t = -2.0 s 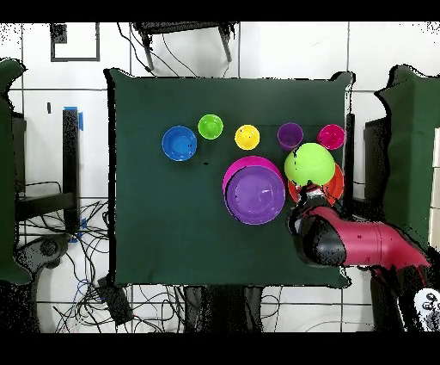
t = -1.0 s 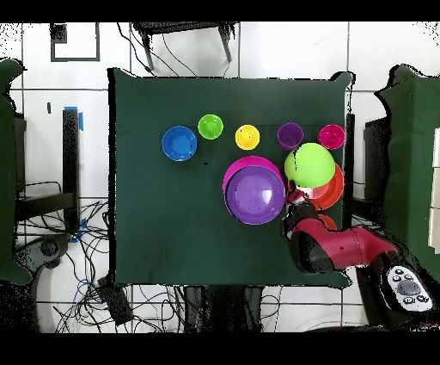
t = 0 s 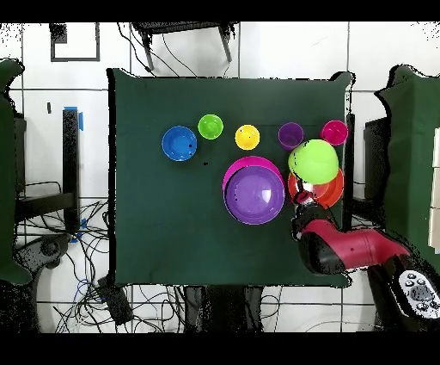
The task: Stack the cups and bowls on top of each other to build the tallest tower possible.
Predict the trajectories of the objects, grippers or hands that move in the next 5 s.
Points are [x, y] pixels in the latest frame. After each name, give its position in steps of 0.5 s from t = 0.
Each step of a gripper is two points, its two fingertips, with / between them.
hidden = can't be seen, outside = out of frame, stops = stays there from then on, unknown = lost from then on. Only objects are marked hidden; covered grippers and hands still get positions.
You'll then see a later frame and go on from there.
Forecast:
lime green bowl: [313, 162] [322, 158] stops
pink cup: [334, 133] [338, 127] stops
robot gripper: [298, 181]/[299, 184] [311, 175]/[311, 179] [308, 174]/[309, 178] [301, 172]/[303, 175] [292, 172]/[294, 174] [298, 164]/[303, 165] [308, 165]/[315, 167] [306, 170]/[311, 171] [302, 175]/[306, 177] [303, 174]/[305, 178] [312, 170]/[313, 174]

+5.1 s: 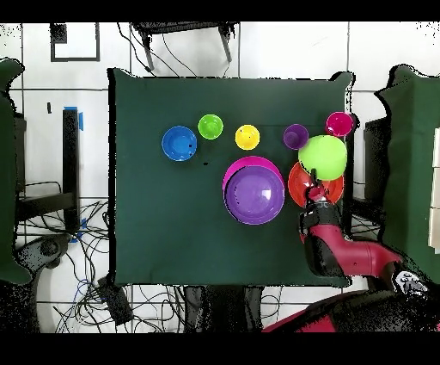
lime green bowl: [322, 158] [324, 157] [331, 155] [332, 155] [333, 155] [336, 154] [330, 154] [325, 155] [323, 148] [329, 147] [329, 147]
robot gripper: [313, 169]/[314, 173] [311, 169]/[312, 172] [313, 164]/[314, 168] [317, 165]/[317, 169] [318, 166]/[319, 170] [322, 163]/[324, 166] [326, 161]/[332, 164] [330, 160]/[336, 163] stops

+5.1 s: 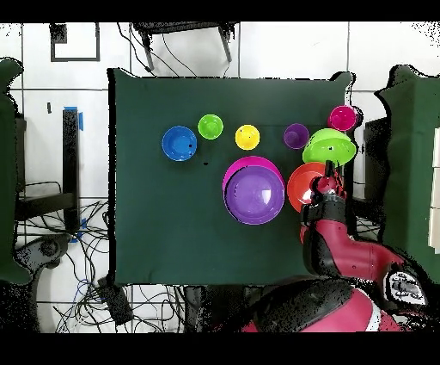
robot gripper: [329, 160]/[336, 162] [324, 156]/[333, 158] [322, 154]/[332, 157] [318, 152]/[327, 155] [313, 152]/[320, 158] [310, 154]/[318, 159] [312, 151]/[320, 158] [314, 147]/[322, 155] [315, 146]/[323, 153] [317, 143]/[326, 150] [326, 136]/[334, 141]

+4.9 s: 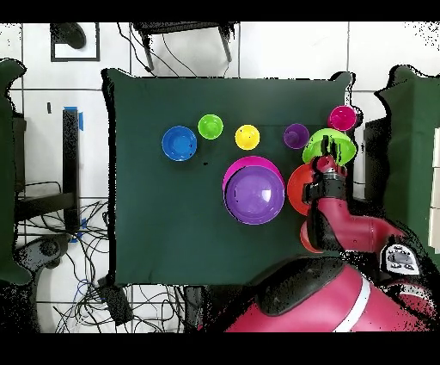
robot gripper: [326, 136]/[333, 141] [331, 132]/[339, 137] [330, 131]/[338, 136] [327, 127]/[334, 133] [321, 123]/[329, 130] [316, 124]/[323, 128] [312, 124]/[319, 126] [313, 123]/[320, 123] [320, 117]/[326, 119] [322, 115]/[328, 119] [316, 123]/[322, 126]

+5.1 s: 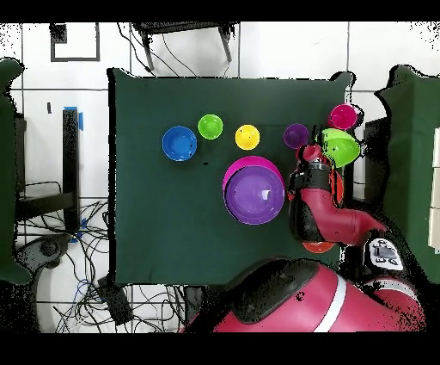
robot gripper: [314, 125]/[320, 127] [308, 133]/[314, 135] [306, 136]/[313, 139] [310, 138]/[316, 142] [315, 140]/[321, 146] [314, 144]/[321, 153] [310, 150]/[316, 158] [307, 153]/[313, 160] [310, 149]/[316, 157] [316, 145]/[322, 152] [318, 142]/[324, 149]

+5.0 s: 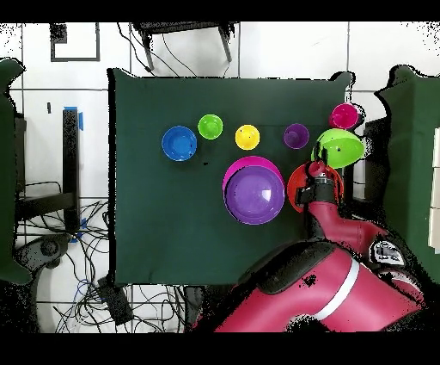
lime green bowl: [338, 148] [338, 148] [342, 149] [341, 148] [332, 144] [337, 145] [340, 146] [339, 140] [333, 129] [324, 114] [317, 107]
robot gripper: [318, 142]/[324, 149] [319, 142]/[324, 148] [321, 142]/[324, 147] [326, 143]/[329, 146] [331, 140]/[333, 145] [333, 140]/[335, 145] [339, 142]/[342, 146] [336, 136]/[340, 140] [332, 125]/[336, 128] [323, 108]/[328, 112] [315, 101]/[320, 105]

